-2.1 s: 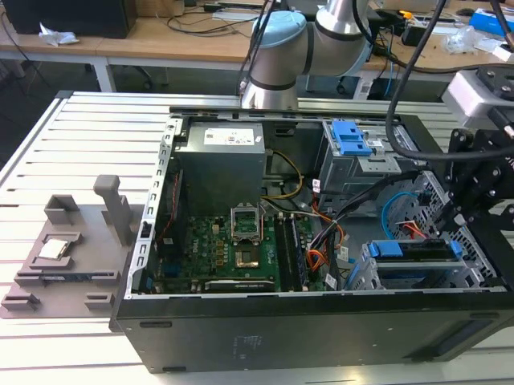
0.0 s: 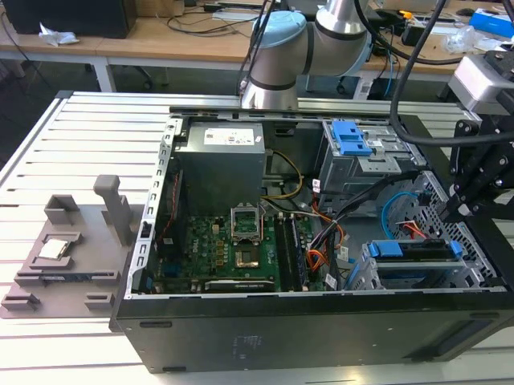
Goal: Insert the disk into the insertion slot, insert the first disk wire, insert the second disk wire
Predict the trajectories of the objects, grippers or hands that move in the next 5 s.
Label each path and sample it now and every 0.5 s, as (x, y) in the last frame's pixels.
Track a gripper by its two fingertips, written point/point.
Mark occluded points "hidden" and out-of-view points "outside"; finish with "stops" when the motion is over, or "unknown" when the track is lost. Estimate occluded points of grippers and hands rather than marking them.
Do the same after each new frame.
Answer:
gripper: (448, 215)/(448, 216) (444, 208)/(452, 223) (446, 206)/(453, 221) (449, 202)/(456, 217) (438, 187)/(445, 201) (424, 181)/(431, 194) (421, 185)/(430, 198) (419, 190)/(427, 203) (418, 192)/(427, 204) (421, 196)/(424, 200) (421, 196)/(424, 200)

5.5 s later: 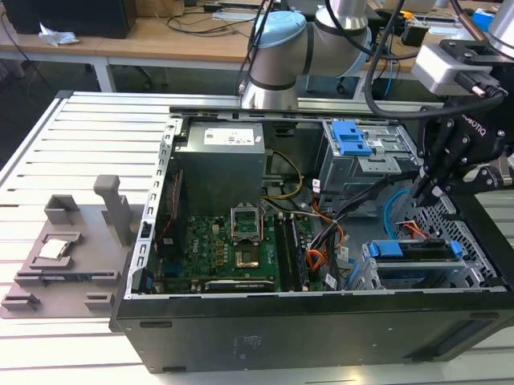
blue SATA data cable: (391, 203) (391, 204) (390, 206) (390, 209) (390, 212) stops
gripper: (421, 197)/(424, 201) (421, 200)/(423, 204) (421, 201)/(423, 205) (422, 207)/(425, 212) (424, 218)/(427, 222) (425, 222)/(427, 226) (424, 222)/(427, 227) (424, 222)/(426, 227) (423, 222)/(426, 227) (422, 225)/(424, 229) (422, 229)/(424, 233)

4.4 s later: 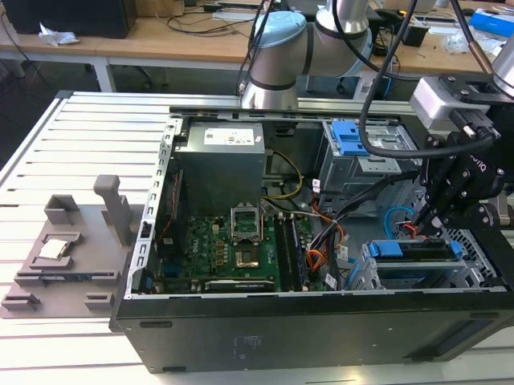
gripper: (422, 225)/(424, 229) (422, 228)/(424, 233) (422, 230)/(424, 235) (420, 233)/(422, 238) (418, 235)/(420, 240) (417, 237)/(419, 242) (416, 240)/(418, 245) (415, 238)/(419, 248) (422, 229)/(427, 239) (429, 217)/(433, 227) (435, 215)/(435, 215)

